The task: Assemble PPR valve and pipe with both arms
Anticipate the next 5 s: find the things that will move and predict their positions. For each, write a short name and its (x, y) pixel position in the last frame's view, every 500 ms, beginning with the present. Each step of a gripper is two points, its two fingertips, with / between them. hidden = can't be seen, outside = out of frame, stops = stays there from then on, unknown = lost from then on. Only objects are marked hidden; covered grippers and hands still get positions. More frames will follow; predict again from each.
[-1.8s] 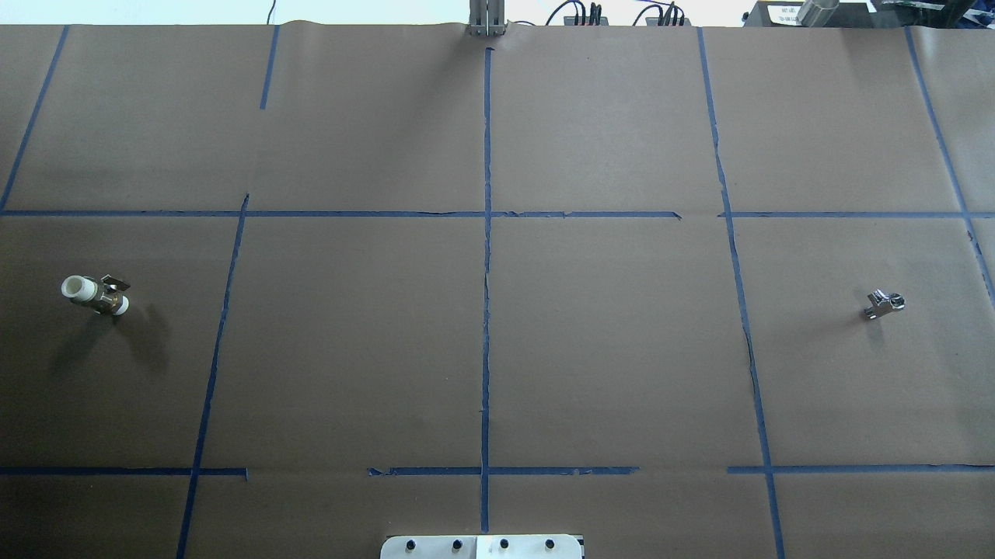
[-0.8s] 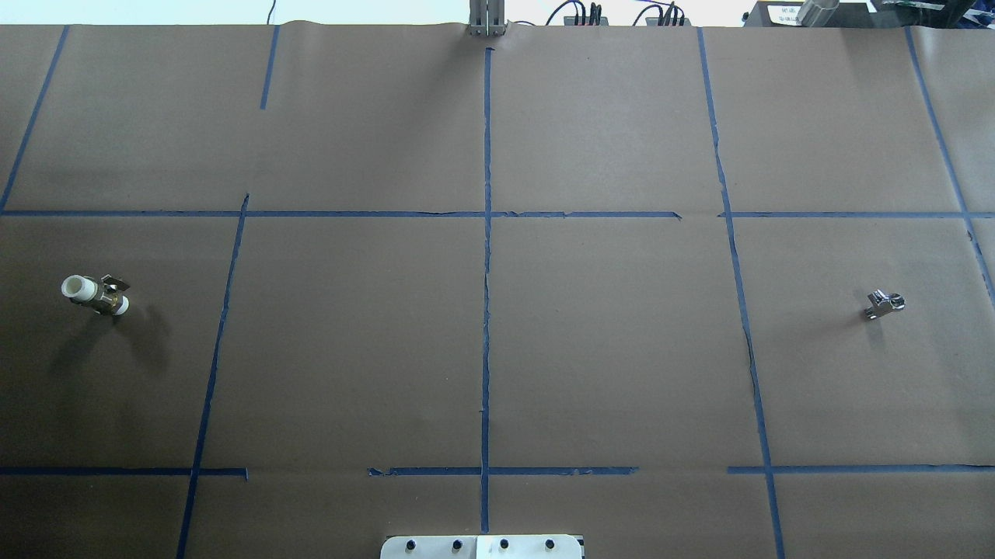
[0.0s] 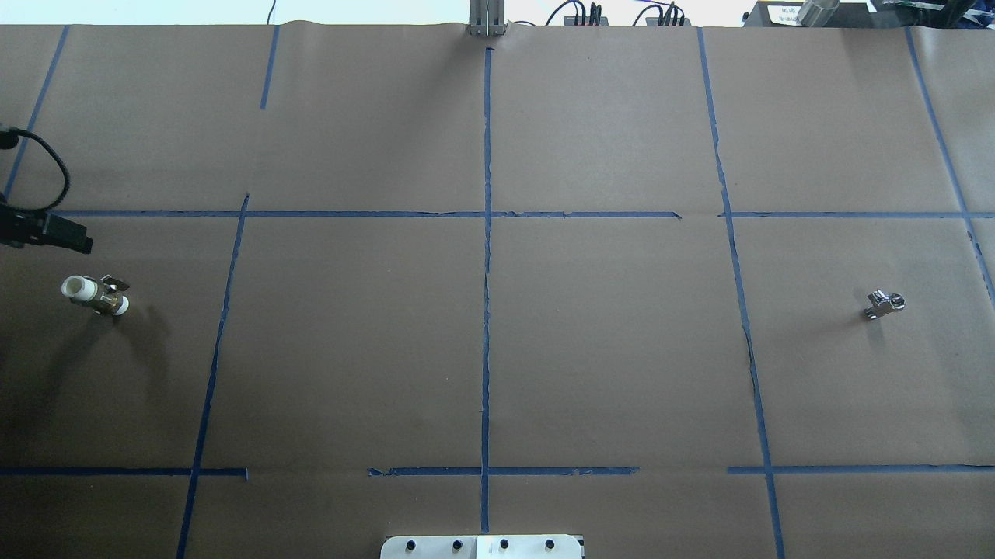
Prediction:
white PPR valve with metal handle: (96, 295) (96, 295) (96, 295) (101, 289) (161, 268) (250, 240) (391, 260) (433, 277) (470, 294) (483, 303) (483, 303)
robot's left gripper: (27, 241)/(87, 246) (49, 274)/(108, 280) (62, 284)/(108, 288) (79, 282)/(101, 284) (122, 246)/(146, 248) (229, 225)/(254, 225) (371, 251)/(396, 248) (466, 269)/(491, 266) (479, 290)/(503, 288) (472, 292)/(495, 290) (472, 293)/(495, 291)

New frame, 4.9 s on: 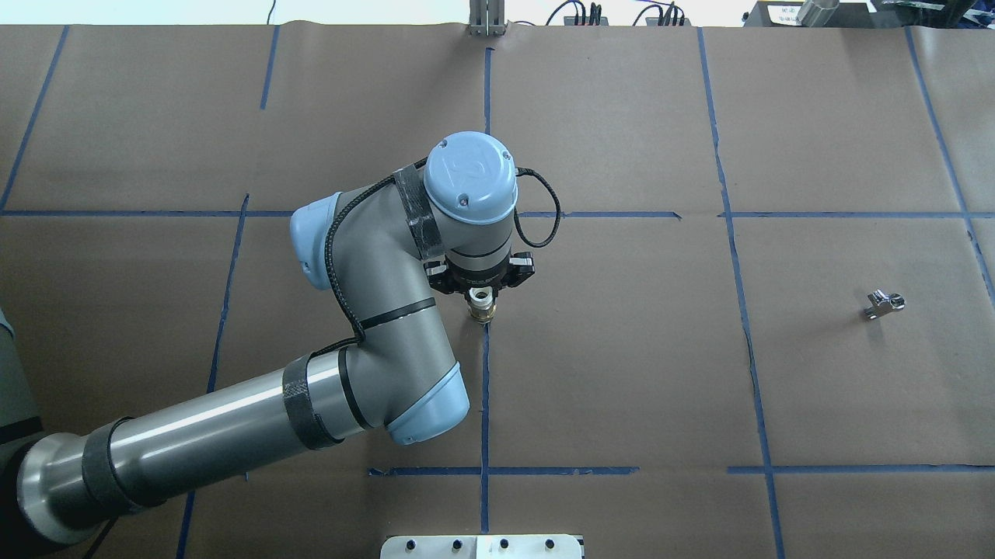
robot's left gripper: (471, 293)/(495, 291) (472, 293)/(495, 290) (467, 295)/(495, 292) (457, 289)/(507, 285) (370, 257)/(433, 259) (144, 190)/(205, 206) outside outside stops
robot's right gripper: outside outside outside outside outside outside outside outside (905, 287)/(956, 278) (869, 303)/(917, 289) (864, 308)/(907, 295)

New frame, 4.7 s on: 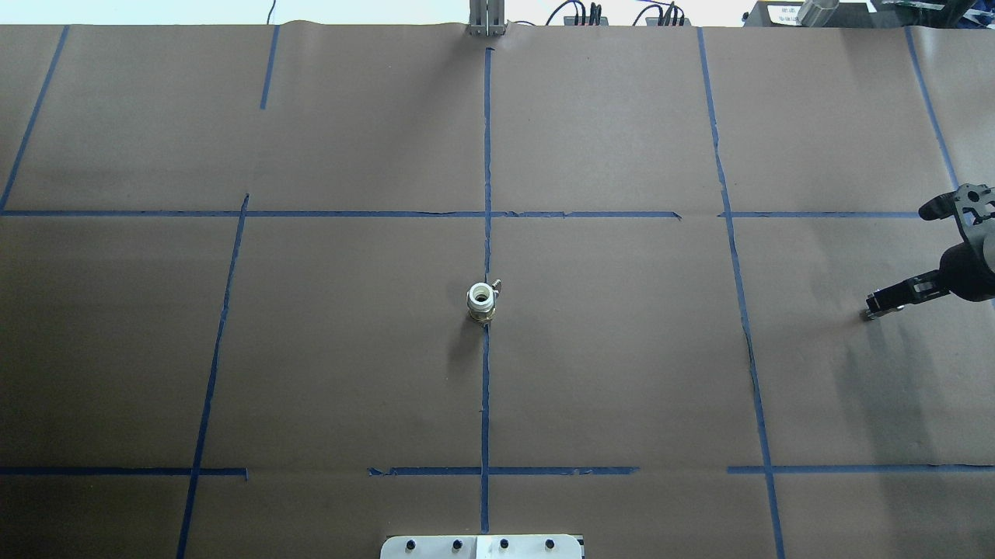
small chrome pipe fitting: (883, 304) (880, 302) (862, 288) (813, 252) (652, 247) (514, 256) (494, 270) (483, 282) stops
robot's right gripper: (867, 307)/(914, 294) (868, 306)/(894, 298) (861, 294)/(875, 289) (804, 252)/(819, 249) (646, 243)/(664, 243) (504, 250)/(525, 250) (466, 254)/(486, 248) (467, 281)/(485, 274) stops

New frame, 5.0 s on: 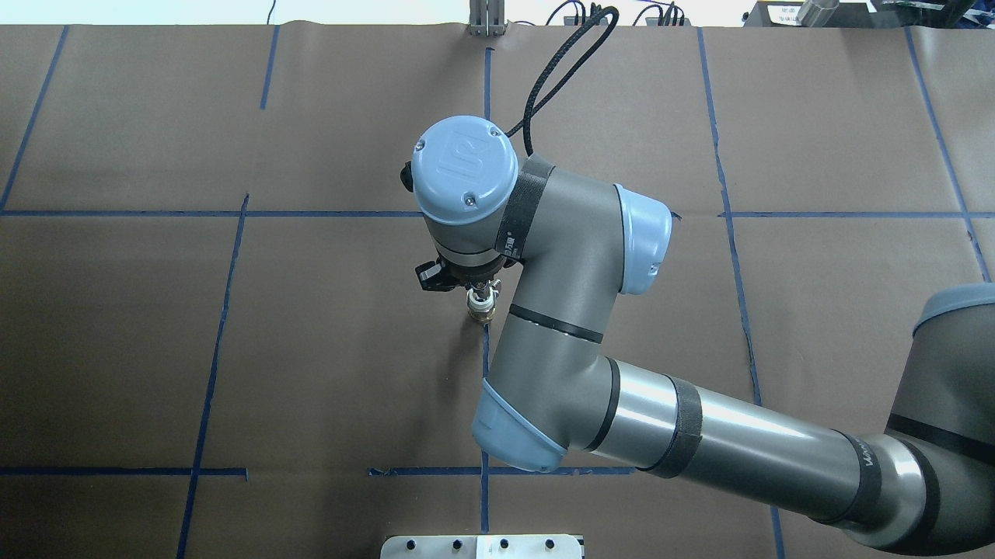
robot's right gripper: (466, 285)/(484, 277) (467, 287)/(484, 280) (466, 292)/(484, 285) (467, 294)/(485, 287) (466, 294)/(485, 287) (462, 295)/(487, 285) (445, 289)/(497, 268) (489, 224)/(552, 209) (645, 155)/(702, 140) (854, 144)/(903, 120) outside

